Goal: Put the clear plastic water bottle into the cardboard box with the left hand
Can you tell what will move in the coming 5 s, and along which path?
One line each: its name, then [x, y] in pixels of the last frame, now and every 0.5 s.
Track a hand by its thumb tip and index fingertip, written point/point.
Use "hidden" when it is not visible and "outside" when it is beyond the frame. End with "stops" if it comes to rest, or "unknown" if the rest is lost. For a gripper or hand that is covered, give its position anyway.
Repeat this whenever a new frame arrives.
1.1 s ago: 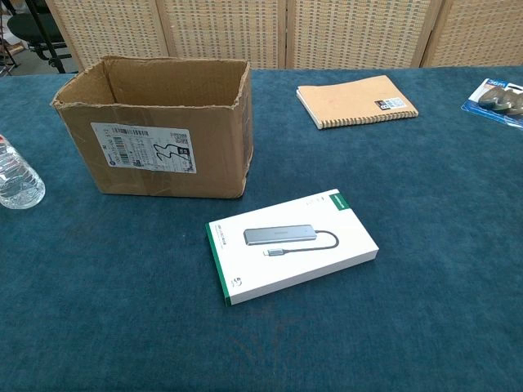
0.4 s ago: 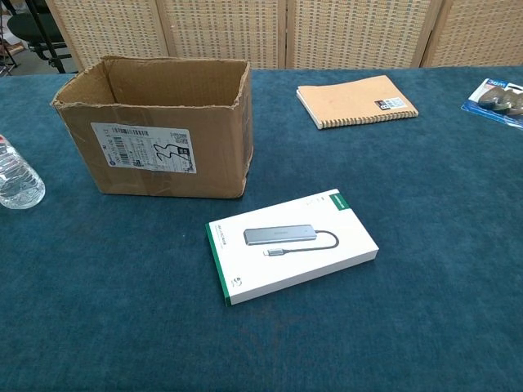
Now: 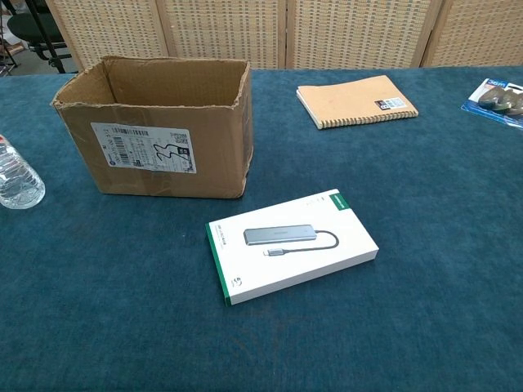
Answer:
clear plastic water bottle: [8, 167] [8, 167] [8, 167] [8, 167] [8, 167] [8, 167] [8, 169] [8, 169] [8, 174] [16, 164] [15, 109]
left robot hand: outside outside outside outside outside outside [0, 163]/[6, 122] [0, 163]/[20, 134] [0, 176]/[13, 154] [0, 173]/[16, 147] [0, 127]/[8, 90]

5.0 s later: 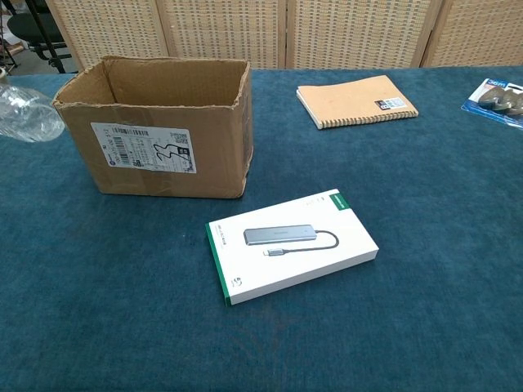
clear plastic water bottle: [15, 109] [15, 52] [56, 20] [141, 15] [211, 21] [199, 28] [178, 47] [195, 73] [211, 89] stops
left robot hand: [0, 127]/[8, 90] [0, 73]/[0, 29] [38, 38]/[45, 2] [124, 34]/[132, 0] [192, 42]/[201, 2] [172, 50]/[186, 5] [152, 73]/[171, 26] [146, 86]/[171, 27] outside outside outside

